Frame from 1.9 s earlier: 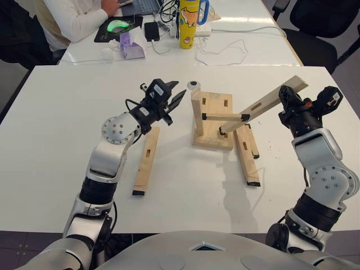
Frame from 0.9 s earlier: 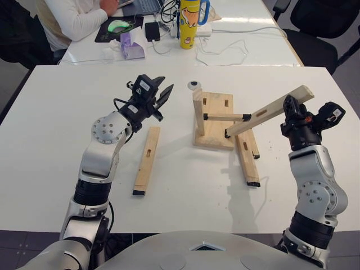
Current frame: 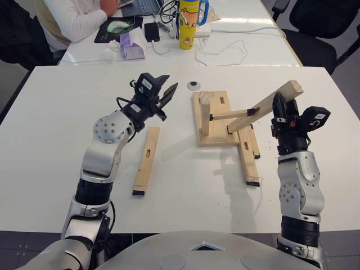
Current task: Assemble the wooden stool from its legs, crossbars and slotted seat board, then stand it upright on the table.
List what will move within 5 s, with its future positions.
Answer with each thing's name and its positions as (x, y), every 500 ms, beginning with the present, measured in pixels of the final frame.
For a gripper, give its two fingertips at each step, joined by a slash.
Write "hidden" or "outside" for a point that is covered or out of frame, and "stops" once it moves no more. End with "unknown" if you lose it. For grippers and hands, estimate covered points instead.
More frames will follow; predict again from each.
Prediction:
slotted wooden seat board: (215, 118) (215, 118) (214, 117) (213, 116) (213, 115) (212, 114) (212, 113) (200, 112) (191, 113) (190, 117) (191, 118)
wooden stool leg: (205, 114) (204, 114) (203, 114) (201, 114) (203, 112) (205, 110) (206, 108) (202, 100) (195, 98) (184, 109) (179, 115)
wooden stool leg: (264, 108) (260, 107) (257, 105) (254, 104) (255, 104) (256, 103) (256, 103) (246, 109) (238, 109) (233, 104) (230, 103)
black-tipped wooden crossbar: (232, 115) (230, 114) (229, 113) (227, 113) (228, 111) (229, 110) (231, 109) (222, 108) (215, 108) (208, 110) (205, 113)
left gripper: (169, 75)/(178, 83) (178, 72)/(187, 79) (187, 69)/(196, 76) (196, 66)/(205, 73) (200, 63)/(209, 70) (204, 60)/(212, 67) (208, 57)/(216, 65) (210, 42)/(220, 50) (203, 39)/(213, 47) (172, 59)/(181, 66) (151, 69)/(160, 74)
right gripper: (278, 92)/(291, 96) (273, 91)/(286, 95) (267, 90)/(282, 94) (262, 89)/(277, 93) (263, 90)/(278, 93) (264, 91)/(279, 94) (265, 92)/(280, 94) (239, 110)/(251, 111) (223, 118)/(234, 118) (221, 113)/(233, 112) (250, 85)/(262, 82)

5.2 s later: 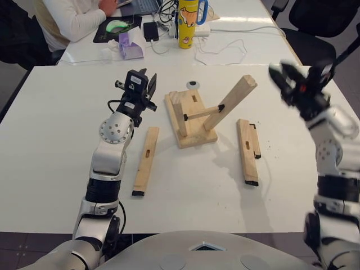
slotted wooden seat board: (191, 118) (192, 118) (191, 116) (191, 115) (199, 135) (200, 141) (201, 141) (198, 137) (195, 134) stops
wooden stool leg: (179, 115) (180, 115) (173, 108) (169, 105) (168, 101) (169, 100) (170, 100) (180, 89) (207, 82) (213, 81) (213, 81)
wooden stool leg: (230, 103) (231, 103) (225, 107) (222, 109) (191, 133) (177, 140) (175, 141) (165, 122) (166, 92) (168, 87) (168, 87)
black-tipped wooden crossbar: (205, 113) (206, 113) (198, 112) (195, 111) (180, 118) (174, 119) (174, 119) (175, 107) (187, 91) (190, 88) (190, 88)
left gripper: (146, 69)/(156, 73) (145, 66)/(156, 70) (144, 63)/(155, 68) (133, 64)/(144, 68) (120, 65)/(131, 68) (136, 108)/(145, 113) (158, 142)/(163, 150) (168, 146)/(172, 154) (169, 127)/(172, 133) (139, 108)/(143, 109) (127, 109)/(130, 110)
right gripper: (269, 67)/(282, 63) (251, 17)/(259, 15) (245, 7)/(252, 8) (257, 33)/(264, 35) (196, 107)/(201, 105) (213, 99)/(216, 97) (220, 109)/(223, 107) (221, 123)/(224, 120) (214, 125)/(217, 122) (245, 117)/(251, 116) (255, 135)/(265, 133)

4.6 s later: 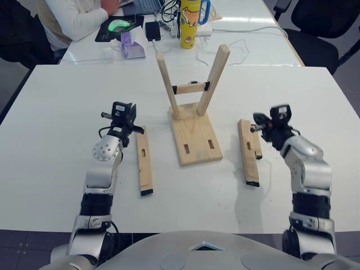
wooden stool leg: (247, 152) (247, 152) (244, 151) (238, 149) stops
black-tipped wooden crossbar: (255, 141) (254, 141) (252, 139) (249, 137) (249, 137) (249, 137) (249, 137) (249, 137) (253, 133) (253, 116) (213, 85)
left gripper: (131, 103)/(136, 104) (125, 111)/(129, 111) (123, 113)/(126, 113) (121, 111)/(125, 111) (121, 110)/(124, 110) (121, 110)/(124, 110) (121, 110)/(124, 110) (121, 110)/(124, 110) (121, 108)/(125, 108) (128, 101)/(130, 102) (162, 89)/(161, 93)
right gripper: (254, 115)/(260, 114) (255, 140)/(266, 138) (252, 149)/(265, 146) (245, 146)/(260, 144) (239, 137)/(256, 136) (247, 144)/(265, 143) (247, 150)/(266, 149) (243, 148)/(259, 146) (248, 138)/(260, 138) (250, 124)/(260, 123) (215, 99)/(225, 90)

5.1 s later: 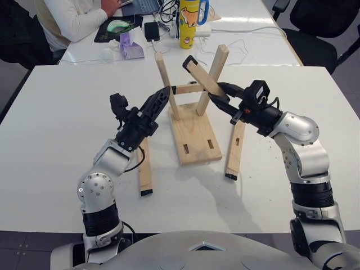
wooden stool leg: (144, 161) (144, 161) (144, 161) (144, 161) (144, 161) (144, 161) (144, 161) (143, 161) (138, 160) (134, 159) (134, 158)
black-tipped wooden crossbar: (205, 79) (187, 98) (187, 98) (165, 114) (144, 129) (127, 142) (127, 145) (127, 144) (127, 144) (129, 144) (131, 142)
left gripper: (169, 86)/(167, 92) (177, 80)/(173, 88) (173, 80)/(170, 86) (151, 97)/(149, 103) (129, 114)/(127, 120) (112, 129)/(111, 135) (114, 133)/(112, 138) (114, 132)/(112, 138) (117, 132)/(115, 136) (126, 132)/(122, 133) (133, 130)/(126, 128)
right gripper: (208, 94)/(218, 83) (191, 110)/(199, 98) (190, 111)/(197, 99) (215, 111)/(221, 104) (240, 111)/(245, 108) (260, 111)/(264, 112) (258, 110)/(262, 111) stops

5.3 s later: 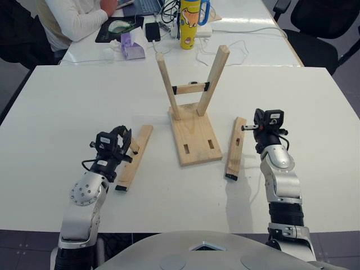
wooden stool leg: (134, 158) (134, 158) (134, 158) (134, 158) (134, 158) (134, 158) (134, 158) (134, 158) (126, 162) stops
black-tipped wooden crossbar: (129, 141) (129, 140) (129, 140) (131, 141) (132, 141) (133, 141) (132, 140) (130, 140) (121, 144) stops
left gripper: (131, 129)/(122, 126) (125, 102)/(119, 100) (123, 81)/(119, 81) (131, 88)/(127, 88) (139, 96)/(136, 96) (145, 96)/(142, 95) (139, 65)/(135, 65) (145, 91)/(141, 90) (151, 97)/(148, 97) (113, 29)/(108, 29) (106, 58)/(102, 58)
right gripper: (256, 109)/(260, 110) (254, 111)/(258, 111) (252, 112)/(256, 112) (251, 111)/(255, 111) (251, 110)/(255, 110) (250, 109)/(254, 109) (250, 107)/(254, 107) stops

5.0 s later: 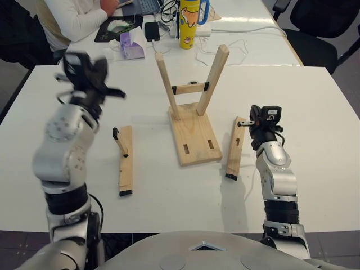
wooden stool leg: (126, 161) (126, 161) (126, 161) (126, 161) (127, 161) (126, 143) (133, 83) (164, 97) (178, 100) (193, 100) (215, 102)
black-tipped wooden crossbar: (120, 142) (118, 143) (116, 142) (116, 142) (117, 142) (116, 127) (112, 74) (145, 92) (158, 96) (172, 96) (196, 96)
left gripper: (106, 58)/(102, 58) (119, 96)/(115, 96) (70, 100)/(65, 100) (124, 163)/(120, 163) (136, 164)/(119, 165) (132, 152)/(117, 150) (136, 105)/(117, 99) (159, 119)/(145, 107) (169, 123)/(157, 109) (169, 127)/(157, 112) (158, 133)/(146, 119)
right gripper: (253, 105)/(256, 106) (253, 105)/(257, 106) (254, 105)/(258, 106) (257, 113)/(261, 113) (256, 112)/(260, 112) (251, 100)/(255, 101) (229, 67)/(233, 70) (210, 64)/(213, 73) (204, 68)/(206, 77) (211, 74)/(214, 80) (234, 77)/(237, 83)

